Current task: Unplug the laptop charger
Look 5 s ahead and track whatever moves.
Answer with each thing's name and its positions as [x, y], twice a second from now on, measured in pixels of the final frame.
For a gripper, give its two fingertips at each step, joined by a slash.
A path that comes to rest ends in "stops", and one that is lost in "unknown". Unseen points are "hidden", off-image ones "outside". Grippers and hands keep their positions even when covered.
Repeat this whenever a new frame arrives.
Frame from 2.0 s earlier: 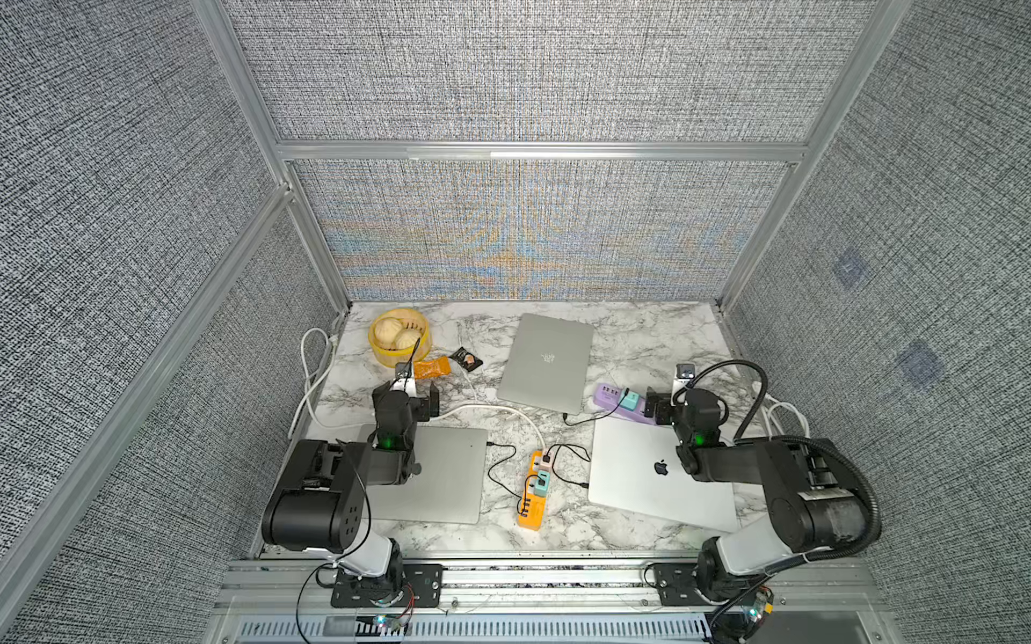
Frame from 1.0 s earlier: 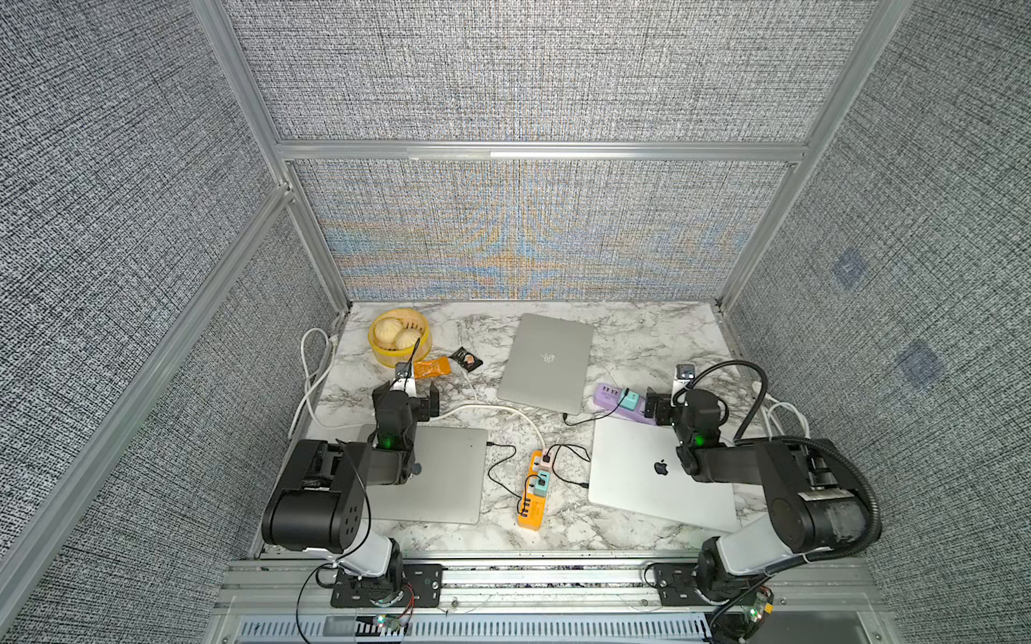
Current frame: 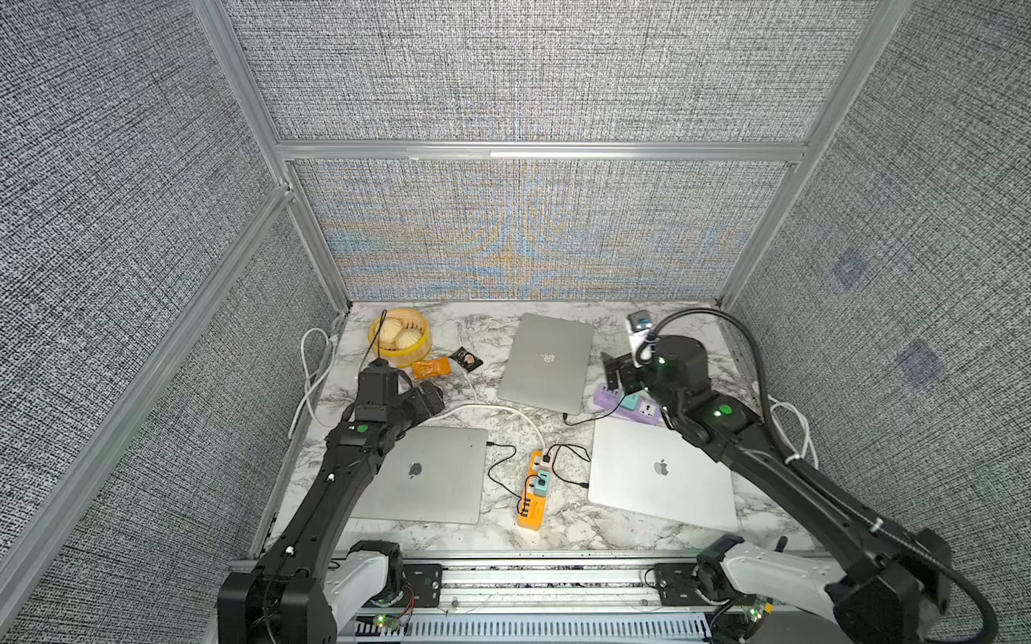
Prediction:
robot's left gripper: [406, 411]/[439, 392] [441, 449]/[458, 427] [451, 457]/[465, 434] stops
robot's right gripper: [603, 354]/[646, 338] [497, 409]/[517, 377] [487, 442]/[495, 418] [486, 438]/[490, 421] [490, 445]/[492, 430] [491, 449]/[492, 436] [490, 449]/[490, 441] [489, 447]/[489, 442] [492, 446]/[492, 443] [491, 447]/[492, 435] [496, 425]/[500, 409]

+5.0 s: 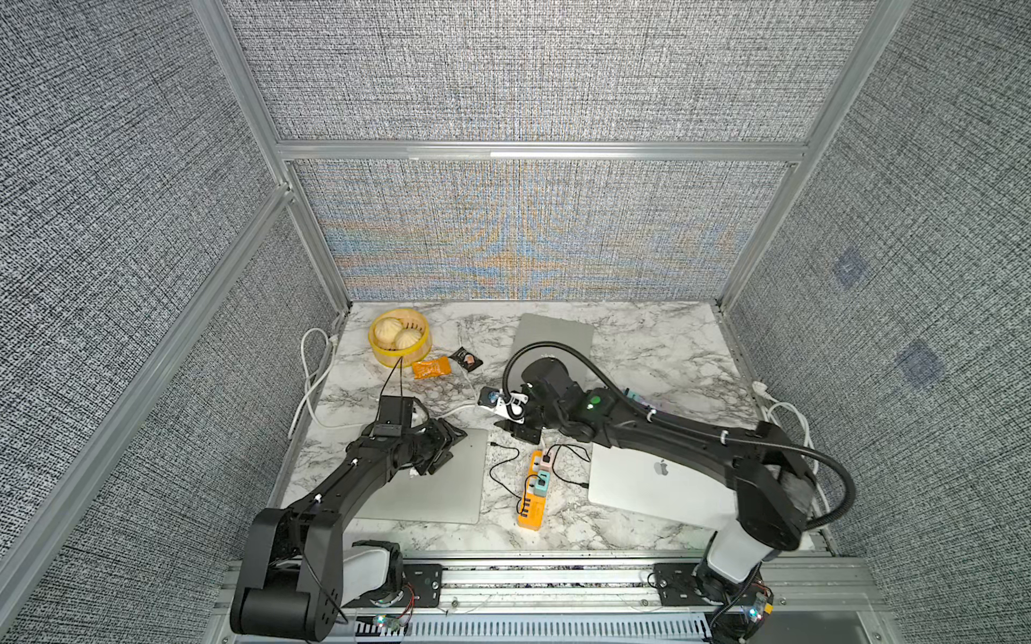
robot's left gripper: [453, 454]/[466, 435] [473, 442]/[487, 430] [498, 452]/[513, 446] [516, 454]/[529, 450] [524, 462]/[535, 459] [529, 461]/[537, 459] stops
robot's right gripper: [496, 425]/[500, 409] [540, 480]/[546, 461] [552, 504]/[561, 482] [553, 496]/[563, 476] [546, 500]/[555, 478] stops

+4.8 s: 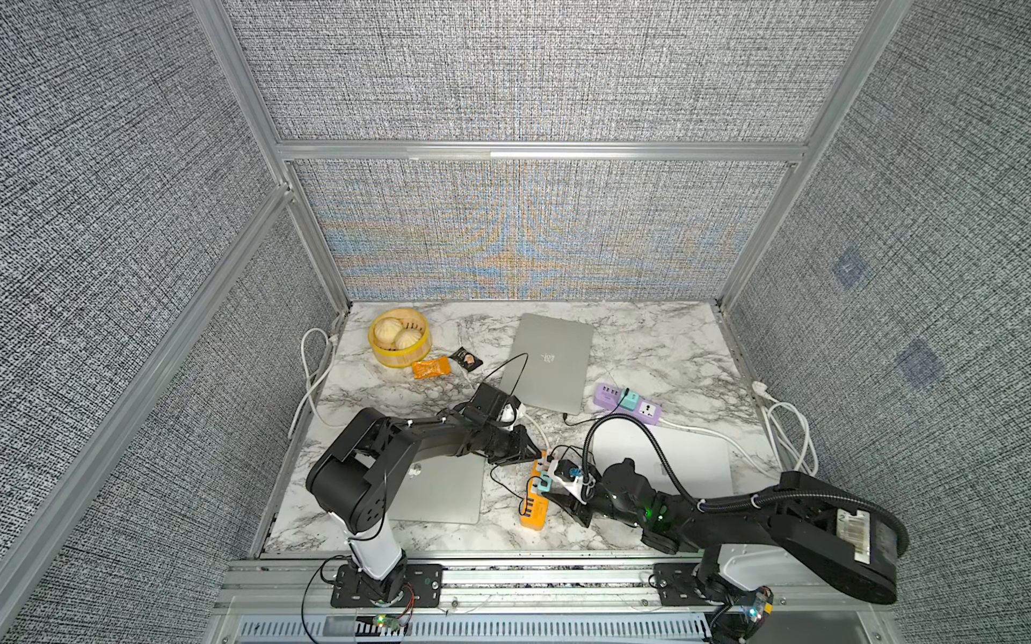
teal charger adapter: [544, 483] [546, 483] [546, 483] [546, 483] [546, 482] [544, 478] [543, 476] [536, 473] [530, 463] [523, 448] [514, 440]
robot's left gripper: [533, 460]/[538, 458] [534, 460]/[539, 459] [534, 461]/[539, 459] [534, 462]/[539, 460] [535, 462]/[539, 461] [535, 462]/[540, 461] [530, 447]/[535, 446] [502, 425]/[509, 422] [467, 433]/[474, 430] [451, 448]/[458, 444] [443, 457]/[450, 453]
robot's right gripper: [543, 493]/[550, 477] [544, 493]/[551, 477] [544, 494]/[551, 477] [545, 493]/[552, 477] [543, 494]/[550, 478] [541, 489]/[549, 473] [540, 487]/[547, 469] [537, 480]/[544, 462] [526, 467]/[531, 448] [519, 444]/[522, 426] [512, 439]/[514, 423]

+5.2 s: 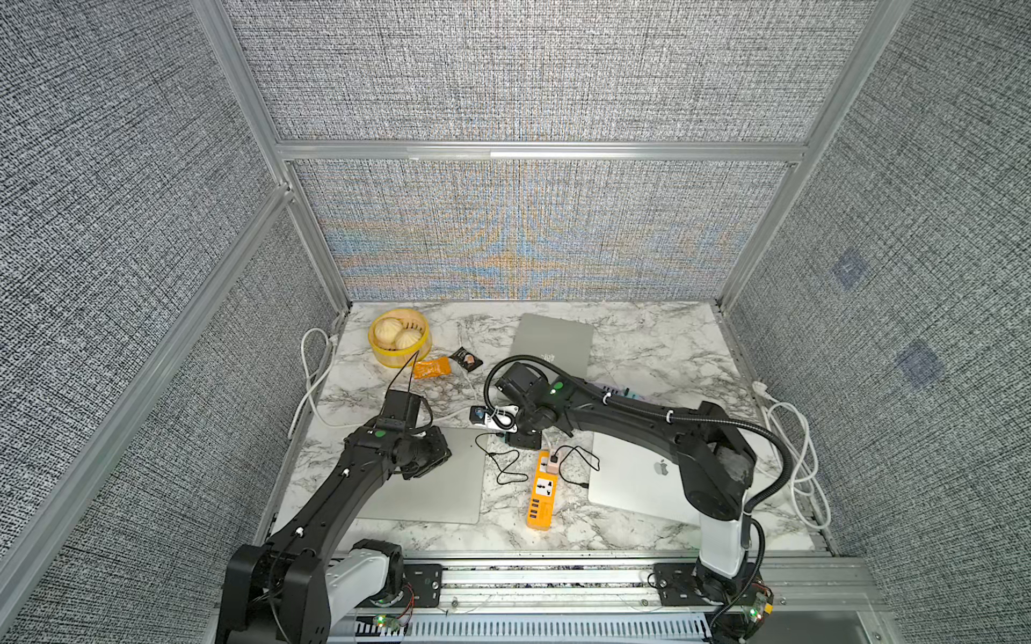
robot's left gripper: [443, 458]/[450, 454] [443, 457]/[450, 452] [442, 457]/[449, 453] [443, 447]/[450, 442] [459, 430]/[468, 431] [512, 444]/[519, 452] [565, 475]/[568, 486] [579, 489]/[580, 500] stops
robot's right gripper: [511, 441]/[512, 425] [514, 440]/[514, 425] [511, 442]/[511, 426] [506, 430]/[509, 404] [555, 399]/[578, 384] [606, 435]/[626, 441] [608, 463]/[622, 473] [605, 473]/[616, 483] stops

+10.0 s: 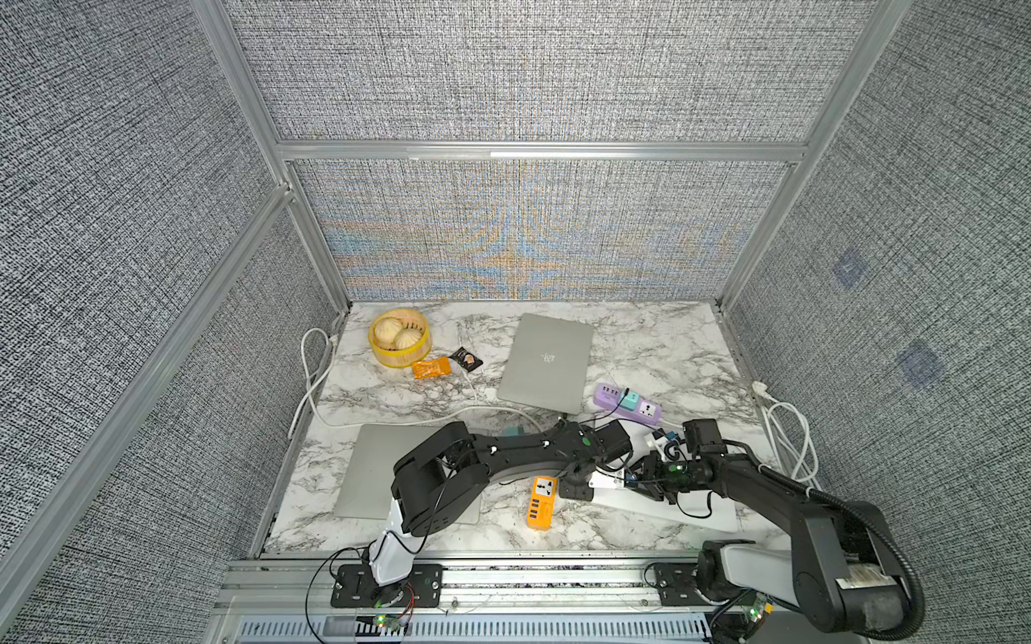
robot's left gripper: [579, 480]/[578, 483] [586, 472]/[586, 483] [596, 463]/[596, 479] [599, 452]/[603, 472] [579, 439]/[587, 458] [524, 436]/[539, 450] [500, 456]/[517, 463] [505, 468]/[521, 472] [510, 477]/[526, 481] [518, 479]/[533, 482] [508, 481]/[524, 483]
robot's right gripper: [618, 478]/[623, 484] [620, 469]/[627, 477] [623, 459]/[632, 466] [623, 454]/[632, 460] [611, 445]/[622, 448] [597, 450]/[608, 442] [583, 476]/[591, 456] [554, 490]/[563, 467] [554, 479]/[565, 454] stops

